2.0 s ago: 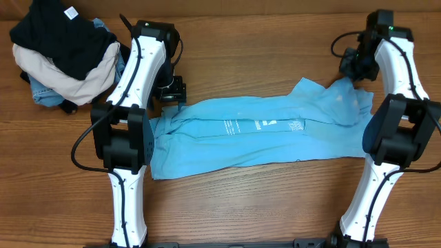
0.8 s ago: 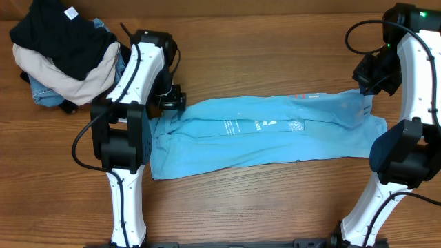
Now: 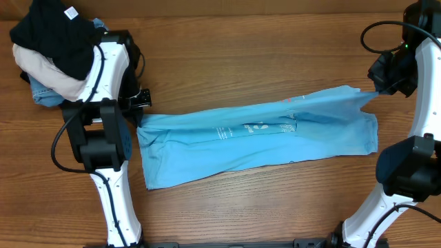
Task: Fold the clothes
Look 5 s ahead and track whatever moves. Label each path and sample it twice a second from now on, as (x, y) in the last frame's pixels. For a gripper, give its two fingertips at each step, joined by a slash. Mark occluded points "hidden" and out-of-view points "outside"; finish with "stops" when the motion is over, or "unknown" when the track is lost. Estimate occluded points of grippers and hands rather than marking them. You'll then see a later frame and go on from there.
robot's left gripper: (140, 127)/(140, 127) (157, 138)/(157, 138) (139, 133)/(159, 130) (175, 119)/(176, 119) (199, 104)/(199, 104) (203, 129)/(203, 129) (169, 147)/(169, 147) (149, 142)/(149, 142) (188, 134)/(188, 134) (171, 155)/(171, 155) (154, 162)/(155, 162)
robot's right gripper: (378, 93)/(378, 93) (391, 93)/(394, 95) (373, 80)/(403, 101) (364, 84)/(371, 89) (322, 109)/(325, 110) (316, 115)/(321, 118) (320, 117)/(325, 120) (320, 117)/(326, 120) (320, 117)/(326, 120) (325, 117)/(329, 119) (342, 118)/(346, 121)

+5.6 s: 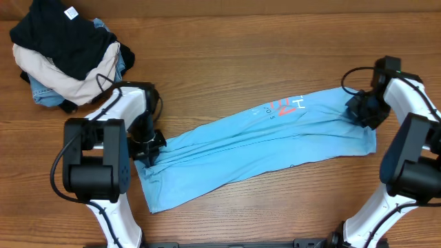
light blue T-shirt: (257, 143) (251, 144) (245, 145) (245, 145) (245, 145) (245, 145) (245, 145) (245, 145) (247, 145) (252, 146) (254, 146)
robot's left gripper: (149, 166)/(150, 166) (138, 123)/(140, 122) (140, 113)/(165, 106) (153, 137)/(163, 135) (145, 134)/(165, 129) (151, 129)/(152, 129) (143, 123)/(163, 121) (155, 125)/(155, 125) (145, 145)/(145, 145) (152, 179)/(152, 179) (129, 171)/(163, 170)
robot's right gripper: (354, 120)/(358, 123) (374, 117)/(377, 122) (363, 99)/(368, 106) (334, 97)/(341, 103) (334, 96)/(341, 102) (334, 94)/(341, 101) (334, 94)/(342, 101) (334, 94)/(342, 101) (335, 94)/(343, 101) (335, 94)/(343, 101) (341, 94)/(344, 97)

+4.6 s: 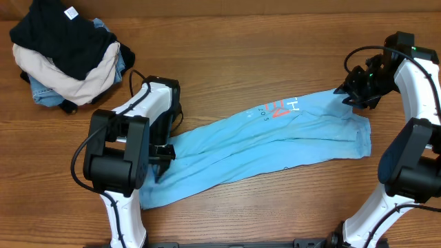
light blue T-shirt: (254, 146) (254, 146) (254, 146) (254, 146) (252, 144) (249, 135) (254, 130) stops
robot's left gripper: (145, 182)/(155, 182) (132, 161)/(166, 158) (178, 162)/(178, 162) (185, 172)/(185, 172) (184, 170)/(184, 170) (171, 146)/(171, 146) (151, 122)/(152, 122) (123, 112)/(156, 103) (118, 123)/(146, 110) (131, 127)/(157, 116) (149, 122)/(155, 119)
robot's right gripper: (334, 94)/(343, 102) (343, 90)/(346, 92) (303, 113)/(304, 114) (302, 116)/(304, 117) (313, 118)/(315, 119) (319, 119)/(319, 119) (328, 126)/(328, 126) (336, 94)/(366, 113) (332, 95)/(362, 114) stops

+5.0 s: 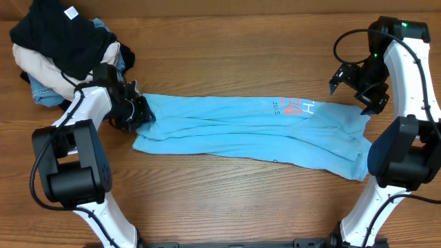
light blue T-shirt: (256, 132) (252, 132) (247, 133) (244, 133) (243, 132) (242, 132) (240, 133) (242, 133) (236, 133) (195, 128) (201, 130)
robot's left gripper: (149, 122)/(155, 119) (139, 129)/(139, 129) (123, 109)/(123, 109) (160, 108)/(187, 108) (157, 110)/(190, 108) (164, 125)/(190, 120) (143, 128)/(171, 120) (148, 126)/(172, 118) (172, 134)/(173, 134) (134, 102)/(136, 102) (135, 106)/(136, 106)

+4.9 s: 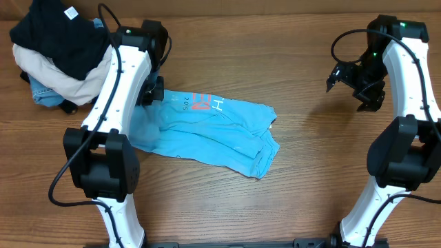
light blue T-shirt: (200, 130) (204, 131) (209, 132) stops
robot's left gripper: (139, 105)/(140, 105) (139, 111)/(141, 111) (154, 108)/(185, 116) (163, 81)/(199, 77) (55, 108)/(82, 74) (54, 107)/(83, 74) (53, 107)/(84, 75) (55, 110)/(85, 79) stops
robot's right gripper: (327, 93)/(357, 110) (326, 91)/(356, 109) (326, 91)/(356, 108) (308, 86)/(331, 104) (182, 120)/(212, 124) (166, 137)/(194, 139) (194, 129)/(203, 130) (188, 124)/(199, 127) (191, 133)/(195, 135) (174, 106)/(180, 108) (189, 107)/(200, 109)

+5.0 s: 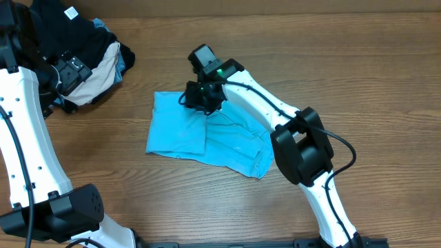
light blue T-shirt: (212, 131) (212, 131) (212, 131) (211, 131) (211, 130) (211, 130) (210, 130) (218, 127) (253, 127) (246, 125) (249, 125)
robot's right gripper: (189, 107)/(200, 109) (257, 85)/(273, 91) (278, 83)/(314, 94) (273, 146)/(303, 157) (254, 150)/(277, 161) (245, 141)/(263, 155) (247, 139)/(259, 149) (259, 141)/(259, 142) (304, 132)/(304, 132) (277, 129)/(295, 134) (294, 117)/(321, 132)

